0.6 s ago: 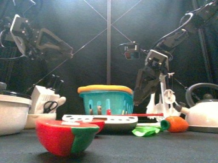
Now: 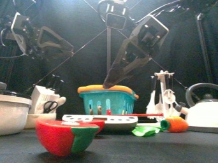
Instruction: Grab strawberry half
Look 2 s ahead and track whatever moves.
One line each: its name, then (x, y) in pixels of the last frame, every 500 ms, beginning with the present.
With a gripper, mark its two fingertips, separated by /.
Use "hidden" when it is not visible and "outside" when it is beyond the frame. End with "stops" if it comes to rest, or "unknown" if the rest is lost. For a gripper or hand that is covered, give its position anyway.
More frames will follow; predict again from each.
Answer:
toy strawberry half: (90, 128) (89, 126) (89, 122) (87, 121) (88, 110)
left gripper: (73, 50)/(73, 54) (70, 54)/(71, 58) (67, 59)/(68, 63) stops
right gripper: (106, 88)/(104, 86) (93, 113)/(93, 110) (88, 131)/(90, 127) (88, 131)/(90, 127) (89, 122)/(89, 117)

